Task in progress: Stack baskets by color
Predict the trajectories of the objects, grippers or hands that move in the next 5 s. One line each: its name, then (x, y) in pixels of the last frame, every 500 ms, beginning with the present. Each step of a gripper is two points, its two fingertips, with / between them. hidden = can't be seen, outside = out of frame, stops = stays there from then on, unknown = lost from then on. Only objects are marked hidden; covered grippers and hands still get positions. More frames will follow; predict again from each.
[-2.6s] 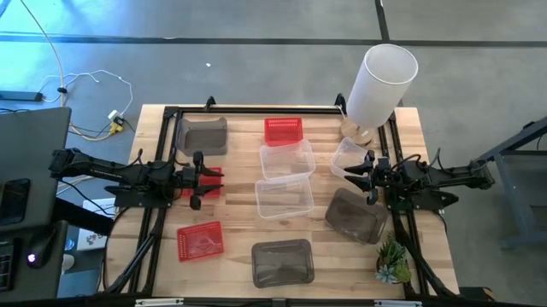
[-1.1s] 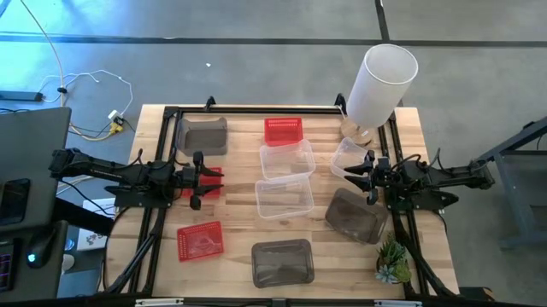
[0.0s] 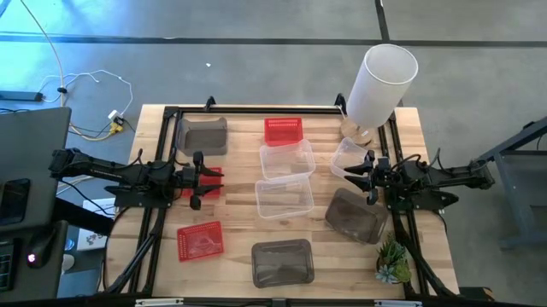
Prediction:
robot's left gripper: (224, 177)/(224, 186) (224, 177)/(224, 186) (224, 176)/(224, 184) (222, 161)/(223, 170) (215, 148)/(217, 156) (208, 148)/(210, 156) (211, 160)/(212, 168) (208, 164)/(208, 172) (207, 166)/(207, 173) (207, 168)/(208, 172) (206, 174)/(206, 174)

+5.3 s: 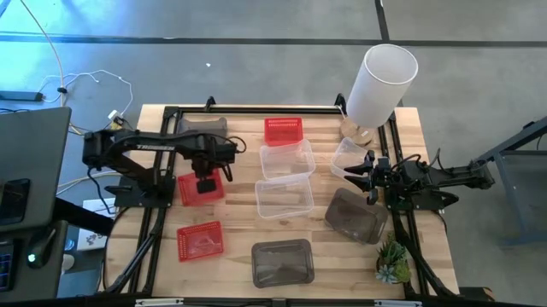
red plastic basket: (201, 187) (197, 203) (196, 224) (197, 236) (199, 240) (202, 241) (205, 239) stops
robot's left gripper: (204, 173)/(204, 173) (201, 189)/(201, 189) (202, 209)/(202, 209) (204, 218)/(204, 218) (204, 223)/(204, 223) (206, 225)/(206, 225) (209, 220)/(210, 224) (208, 216)/(208, 225) (215, 194)/(215, 203) (221, 181)/(223, 189) (226, 185)/(227, 192)
robot's right gripper: (344, 176)/(344, 170) (344, 176)/(344, 170) (344, 176)/(344, 170) (344, 176)/(344, 170) (343, 177)/(343, 170) (343, 177)/(343, 170) (343, 177)/(343, 170) (343, 177)/(343, 170) (343, 177)/(342, 171) (346, 168)/(346, 162) (351, 153)/(353, 148)

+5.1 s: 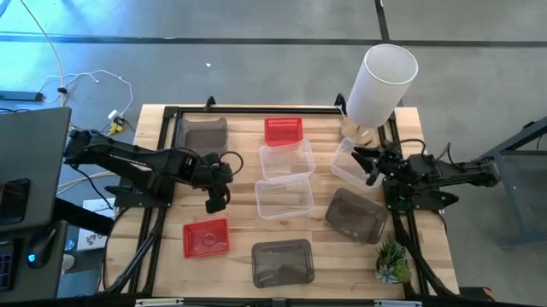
clear plastic basket: (358, 165) (358, 165) (358, 165) (358, 165) (358, 165) (358, 165) (358, 165) (360, 163) (349, 146) (324, 126) (306, 116)
robot's left gripper: (228, 182)/(229, 190) (239, 169)/(240, 176) (242, 158)/(242, 165) (240, 157)/(241, 164) (240, 157)/(240, 164) (240, 157)/(240, 164) (240, 157)/(240, 164) (239, 158)/(239, 165) stops
robot's right gripper: (351, 153)/(353, 149) (348, 159)/(351, 156) (352, 156)/(356, 153) (345, 154)/(349, 150) (339, 169)/(343, 165) (342, 174)/(346, 169) (343, 179)/(347, 175) (345, 176)/(345, 176) (333, 160)/(333, 160) (315, 143)/(315, 143) (293, 137)/(293, 137)

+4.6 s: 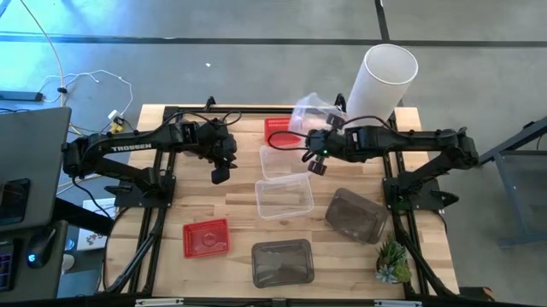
clear plastic basket: (319, 122) (302, 115) (291, 121) (289, 144) (290, 150) (290, 154) stops
robot's left gripper: (235, 160)/(236, 166) (235, 160)/(236, 166) (234, 160)/(235, 167) (231, 159)/(232, 166) (231, 159)/(232, 166) (231, 159)/(232, 166) (231, 159)/(232, 166) (231, 160)/(232, 166) (221, 152)/(223, 159) (215, 143)/(218, 150) (210, 145)/(211, 151)
robot's right gripper: (309, 141)/(309, 141) (291, 136)/(291, 136) (287, 142)/(287, 142) (286, 163)/(286, 163) (288, 168)/(288, 168) (288, 171)/(288, 171) (286, 170)/(286, 165) (289, 161)/(289, 152) (300, 153)/(301, 144) (308, 138)/(310, 128) (314, 129)/(317, 120)

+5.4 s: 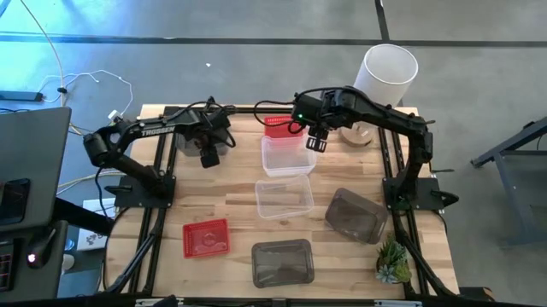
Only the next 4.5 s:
gray translucent basket: (203, 136) (201, 139) (200, 144) (207, 159) (213, 177) (217, 191) (220, 204) (224, 217) stops
robot's left gripper: (208, 146)/(210, 152) (211, 154)/(211, 154) (213, 156)/(213, 156) (217, 170)/(217, 170) (221, 191)/(221, 191) (217, 214)/(217, 214) (212, 238)/(212, 238) (216, 239)/(216, 239) stops
robot's right gripper: (315, 128)/(317, 119) (313, 127)/(316, 118) (313, 124)/(317, 116) (312, 124)/(318, 116) (311, 124)/(317, 117) (298, 152)/(304, 145) (285, 201)/(285, 190) (277, 228)/(272, 217) (262, 238)/(256, 228) (253, 240)/(247, 231)

